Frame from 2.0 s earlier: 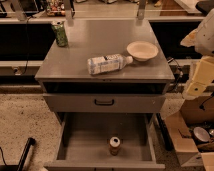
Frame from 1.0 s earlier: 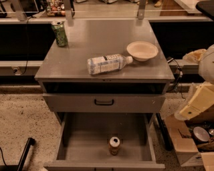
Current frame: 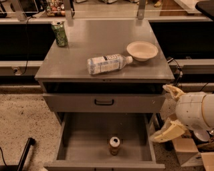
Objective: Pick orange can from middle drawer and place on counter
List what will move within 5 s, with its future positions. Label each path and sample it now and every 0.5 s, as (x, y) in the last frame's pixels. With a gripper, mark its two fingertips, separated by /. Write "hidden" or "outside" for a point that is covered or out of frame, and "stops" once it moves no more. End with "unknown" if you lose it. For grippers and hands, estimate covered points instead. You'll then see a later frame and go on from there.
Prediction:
robot gripper: (151, 139)/(164, 87) (142, 142)/(155, 93) (132, 146)/(146, 100) (116, 148)/(132, 104) (109, 151)/(125, 108) (108, 152)/(122, 111) (108, 155)/(121, 116) (109, 159)/(121, 123) (109, 161)/(121, 127) (108, 158)/(118, 128) (106, 149)/(113, 132)

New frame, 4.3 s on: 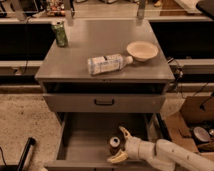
orange can: (115, 146) (115, 146) (115, 146) (114, 147) (113, 145) (112, 146) (116, 141) (120, 133) (119, 132) (121, 119) (129, 99)
robot gripper: (108, 160)/(120, 127) (106, 152)/(115, 131) (106, 151)/(114, 133) (107, 152)/(113, 136) (107, 148)/(112, 135) (106, 148)/(111, 136) (109, 143)/(113, 130) (114, 135)/(117, 122) (113, 134)/(116, 120) (113, 122)/(116, 106) (121, 100)/(124, 84)

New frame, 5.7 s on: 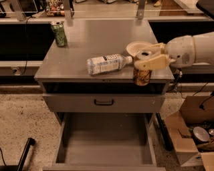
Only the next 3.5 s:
orange can: (143, 68) (148, 62) (145, 59) (140, 57) (141, 57) (141, 59) (141, 60) (140, 61)
robot gripper: (135, 64)/(140, 50) (141, 57)/(146, 45) (138, 53)/(142, 42) (132, 51)/(137, 41) (133, 52)/(138, 41) (134, 54)/(139, 43) (134, 54)/(139, 44) (137, 59)/(146, 41)

